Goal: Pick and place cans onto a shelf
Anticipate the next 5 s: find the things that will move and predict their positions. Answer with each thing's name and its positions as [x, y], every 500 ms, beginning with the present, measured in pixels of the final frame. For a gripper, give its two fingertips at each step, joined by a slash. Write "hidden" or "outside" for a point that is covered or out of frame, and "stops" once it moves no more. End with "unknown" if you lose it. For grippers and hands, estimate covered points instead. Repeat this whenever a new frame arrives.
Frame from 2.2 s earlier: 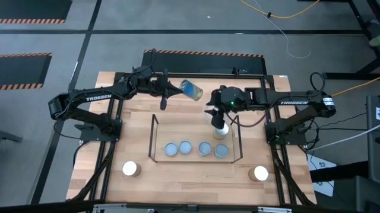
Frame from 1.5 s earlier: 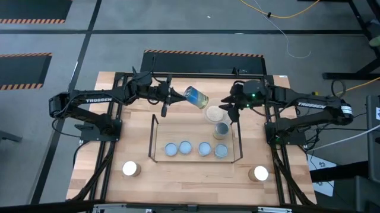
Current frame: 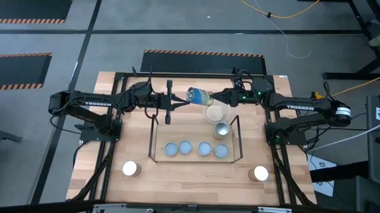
blue-labelled can: [199, 96] [199, 96] [199, 96] [198, 95] [199, 93] [200, 90] [201, 88] [203, 95] [198, 114] [201, 127] [202, 130]
robot's left gripper: [190, 102]/[190, 102] [190, 102]/[190, 102] [190, 103]/[190, 103] [190, 103]/[189, 103] [190, 101]/[189, 104] [189, 102]/[189, 105] [187, 105]/[187, 108] [181, 88]/[182, 90] [178, 85]/[179, 86] stops
robot's right gripper: [210, 96]/[210, 95] [210, 96]/[210, 95] [210, 96]/[210, 96] [210, 96]/[210, 96] [210, 96]/[210, 96] [211, 90]/[211, 90] [212, 89]/[212, 89] [217, 94]/[217, 94] [202, 114]/[202, 114] [205, 126]/[205, 126] [208, 129]/[208, 129]

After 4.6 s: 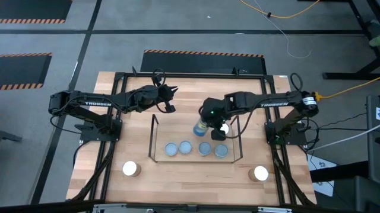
robot's left gripper: [178, 86]/[178, 87] [178, 87]/[178, 87] [178, 87]/[178, 87] [178, 87]/[178, 87] [178, 87]/[178, 87] [178, 87]/[178, 87] [178, 87]/[178, 87] [177, 90]/[177, 90] [158, 102]/[158, 102] [148, 116]/[148, 116] [147, 119]/[147, 119]
robot's right gripper: [207, 126]/[207, 126] [208, 130]/[208, 130] [210, 132]/[210, 132] [209, 132]/[209, 132] [209, 133]/[209, 132] [209, 133]/[208, 132] [207, 134]/[206, 129] [210, 129]/[210, 124] [220, 137]/[220, 131] [237, 148]/[239, 143] [247, 169]/[251, 164]

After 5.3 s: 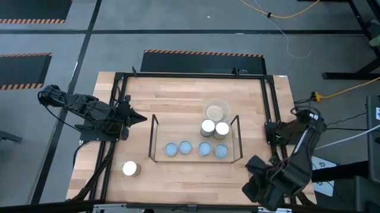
red-labelled can: hidden [258, 174] [258, 174] [258, 174] hidden hidden hidden hidden hidden [194, 170] [180, 126]
robot's right gripper: [252, 180]/[256, 175] [249, 184]/[253, 180] [253, 187]/[257, 183] [257, 178]/[261, 175] [253, 178]/[257, 176] [252, 176]/[257, 174] [255, 177]/[256, 176] [256, 182]/[256, 182] [241, 197]/[241, 197] [203, 173]/[203, 173] [188, 131]/[188, 131]

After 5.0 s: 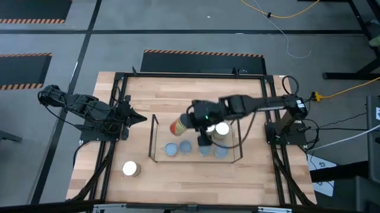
red-labelled can: [180, 126] [185, 122] [186, 126] [187, 130] stops
robot's left gripper: [147, 119]/[147, 119] [147, 118]/[147, 119] [147, 118]/[147, 119] [147, 118]/[147, 119] [147, 118]/[147, 119] [147, 118]/[147, 119] [148, 118]/[148, 119] [149, 125]/[148, 128] [139, 160]/[139, 161] [129, 180]/[131, 182] [132, 171]/[135, 173]
robot's right gripper: [188, 131]/[188, 131] [191, 124]/[191, 124] [193, 129]/[193, 129] [192, 131]/[192, 131] [192, 133]/[192, 132] [192, 133]/[191, 132] [192, 133]/[191, 130] [204, 128]/[203, 125] stops

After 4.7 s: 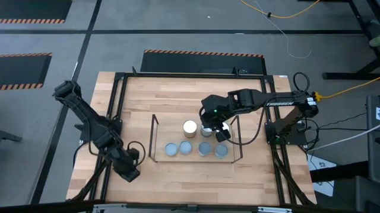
robot's left gripper: [127, 179]/[129, 181] [134, 170]/[136, 172] [134, 171]/[136, 173] [131, 171]/[133, 173] [130, 165]/[132, 167] [131, 163]/[133, 165] [132, 164]/[134, 166] [132, 164]/[134, 166] [132, 167]/[135, 169] [130, 166]/[132, 168] [138, 157]/[139, 160]

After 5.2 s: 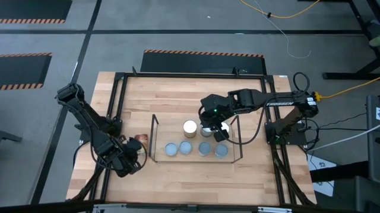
red-labelled can: [141, 144] [140, 143] [139, 142] [139, 140] [138, 138] [137, 136] [137, 135] hidden hidden hidden hidden
robot's left gripper: [137, 155]/[138, 157] [136, 153]/[138, 156] [135, 152]/[138, 154] [133, 149]/[136, 151] [133, 148]/[133, 148] [130, 144]/[130, 144] [130, 131]/[130, 131] [134, 122]/[134, 122] [134, 121]/[134, 121] [133, 121]/[135, 123] [129, 118]/[132, 120]

